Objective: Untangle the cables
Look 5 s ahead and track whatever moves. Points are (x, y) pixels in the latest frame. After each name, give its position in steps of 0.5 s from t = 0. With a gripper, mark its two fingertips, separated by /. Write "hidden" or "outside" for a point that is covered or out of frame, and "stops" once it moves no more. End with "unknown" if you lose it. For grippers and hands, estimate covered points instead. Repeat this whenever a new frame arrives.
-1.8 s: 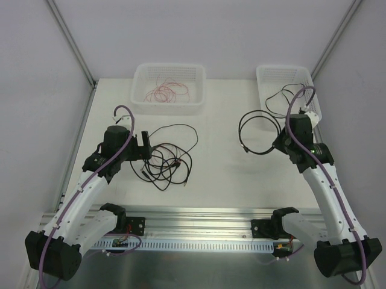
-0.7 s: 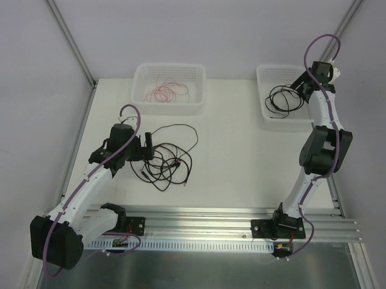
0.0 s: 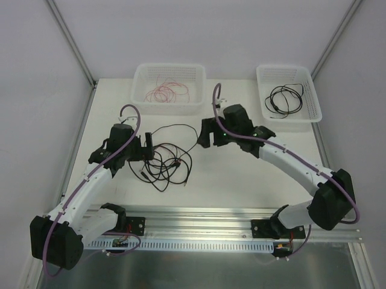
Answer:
thick black cable with plugs: (160, 168) (160, 168) (165, 167) (171, 163) (182, 165) (193, 167) (194, 167) (194, 167) (194, 168) (160, 147) (128, 130)
long kinked black cable: (167, 165) (167, 165) (169, 163) (175, 159) (212, 126) (236, 119) (233, 140) (234, 151) (235, 156) (235, 157) (237, 158)
thin black cable: (172, 148) (172, 148) (172, 147) (173, 145) (178, 143) (184, 143) (186, 142) (193, 141) (195, 140) (188, 138) (182, 142)
thin red wire: (171, 158) (171, 158) (171, 158) (173, 158) (180, 154) (196, 145) (198, 145) (210, 142) (216, 140) (208, 142) (203, 142)
robot's left gripper: (133, 152)/(154, 152) (133, 152)/(154, 152) (133, 152)/(153, 152) (127, 149)/(149, 148) (130, 151)/(151, 150) (133, 153)/(154, 152) (151, 157)/(170, 159) (173, 165)/(189, 168) (186, 171)/(188, 172) (146, 142)/(147, 142) (90, 108)/(91, 108)
robot's right gripper: (198, 141)/(214, 137) (163, 166)/(176, 157) (163, 169)/(163, 169) (194, 152)/(194, 152) (238, 117)/(238, 117) (269, 108)/(269, 108) (272, 151)/(272, 151) (262, 166)/(262, 166) (261, 167)/(261, 167) (266, 168)/(266, 168) (270, 169)/(270, 169)

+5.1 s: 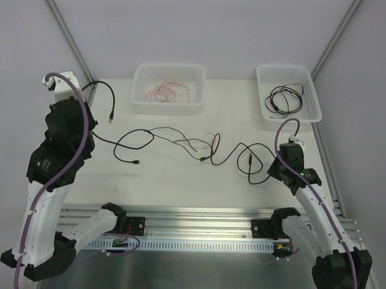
thick black cable with plugs: (119, 125) (131, 139) (156, 162) (159, 165) (157, 166) (156, 167) (155, 168) (153, 169) (152, 169) (151, 166) (151, 161)
long kinked black cable: (238, 158) (235, 158) (239, 161) (240, 165) (239, 167) (238, 170) (238, 170) (238, 171) (242, 175) (245, 178) (245, 178)
thin black cable: (180, 143) (178, 145) (187, 145) (189, 147) (189, 147) (191, 150) (191, 151) (192, 152) (208, 150) (231, 150) (250, 159)
thin red wire: (202, 142) (199, 142) (203, 136) (208, 140) (208, 140) (212, 139) (212, 139) (212, 140) (218, 151) (228, 162) (241, 163)
robot's left gripper: (77, 106)/(79, 105) (108, 120)/(109, 120) (136, 148)/(137, 148) (139, 153)/(139, 153) (138, 154)/(139, 154) (138, 155)/(138, 155) (136, 156)/(137, 157) (132, 157)/(133, 157) (128, 162)/(129, 162) (125, 160)/(126, 160) (128, 153)/(129, 153)
robot's right gripper: (271, 170)/(271, 170) (261, 167)/(272, 171) (219, 163)/(230, 156) (191, 172)/(198, 164) (185, 175)/(190, 167) (182, 178)/(186, 172) (187, 175)/(191, 168) (188, 175)/(188, 175) (204, 156)/(204, 156) (266, 132)/(266, 132) (241, 161)/(247, 158)

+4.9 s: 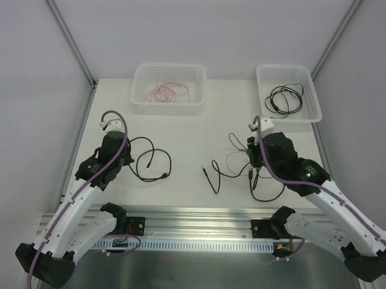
thick black cable with plugs: (150, 160) (155, 167) (156, 168) (158, 166) (164, 165) (173, 168) (179, 177) (182, 182) (188, 163) (230, 111) (281, 77)
thin black cable: (250, 157) (250, 168) stops
robot's left gripper: (126, 153)/(127, 153) (133, 169)/(134, 168) (132, 175)/(140, 171) (138, 172)/(139, 171) (145, 166)/(145, 166) (154, 162)/(154, 162) (160, 160)/(161, 160) (167, 163)/(168, 163) (159, 155)/(173, 162) (151, 145)/(170, 153) (152, 146)/(171, 154)
robot's right gripper: (248, 150)/(251, 149) (229, 168)/(238, 163) (227, 174)/(240, 167) (226, 176)/(244, 166) (215, 179)/(231, 169) (193, 174)/(208, 163) (181, 167)/(193, 149) (182, 170)/(189, 158) (190, 155)/(190, 155) (239, 83)/(240, 83) (304, 52)/(305, 52)

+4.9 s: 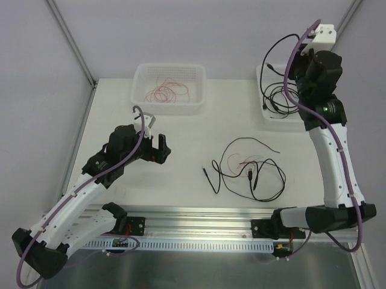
thick black cable with plugs: (281, 75) (282, 84) (283, 93) (283, 97) stops
long kinked black cable: (245, 178) (245, 178) (245, 178) (245, 178) (245, 178) (233, 175) (209, 155) (197, 150) (194, 160) (189, 168) (182, 169)
thin black cable: (250, 169) (250, 169) (250, 169) (250, 169) (250, 169) (240, 167) (226, 168) (226, 170) (227, 172) (226, 173) (224, 175)
thin red wire: (244, 164) (244, 164) (244, 164) (244, 164) (244, 164) (241, 164) (239, 164) (246, 175) (237, 177) (229, 177) (226, 178)
robot's left gripper: (151, 142)/(170, 150) (152, 152)/(171, 159) (152, 154)/(171, 162) (167, 159)/(186, 165) (207, 162)/(227, 165) (200, 161)/(201, 161) (159, 124)/(160, 124) (107, 121)/(108, 121) (106, 130)/(106, 130) (129, 151)/(130, 151) (130, 153)/(131, 153)
robot's right gripper: (294, 57)/(295, 57) (305, 63)/(308, 64) (280, 87)/(301, 93) (260, 136)/(281, 143) (258, 159)/(277, 167) (247, 174)/(265, 182) (250, 176)/(263, 181) (273, 168)/(273, 168) (282, 148)/(286, 150) (244, 167)/(257, 167) (208, 175)/(220, 168)

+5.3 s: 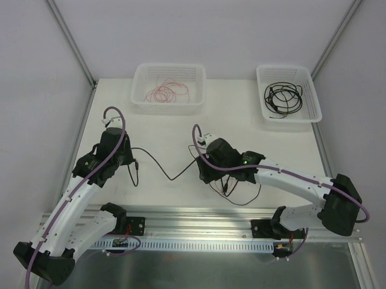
long kinked black cable: (182, 169) (176, 168) (167, 167) (164, 167) stops
thin black cable: (224, 175) (235, 157) (255, 140) (269, 165) (274, 177) (274, 177) (274, 177) (274, 177) (274, 179) (265, 151) (267, 128)
thin red wire: (225, 179) (219, 179) (209, 176) (202, 175) (198, 175) stops
robot's left gripper: (130, 153)/(131, 153) (122, 151)/(123, 151) (102, 154)/(103, 154) (102, 155)/(108, 153) (107, 153)/(128, 148) (112, 153)/(133, 149) stops
robot's right gripper: (201, 177)/(210, 171) (216, 153)/(216, 153) (299, 130)/(299, 130) (275, 161)/(275, 161) (252, 169)/(260, 170) (251, 160)/(265, 166) (250, 155)/(261, 163) (251, 161)/(256, 164) (253, 164)/(253, 164) (266, 125)/(266, 125) (292, 69)/(292, 69)

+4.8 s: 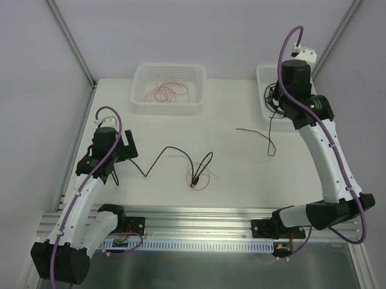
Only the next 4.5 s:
thin black cable: (264, 131) (272, 123) (272, 120) (273, 120) (274, 120) (274, 120) (274, 120) (274, 120) (275, 120) (276, 122)
robot's right gripper: (284, 88)/(284, 88) (288, 72)/(288, 72) (270, 98)/(283, 100) (242, 113)/(254, 114) (243, 132)/(249, 135) (247, 133)/(252, 137) (247, 131)/(252, 135) (249, 130)/(255, 134) (252, 134)/(253, 135) (253, 146)/(253, 146)

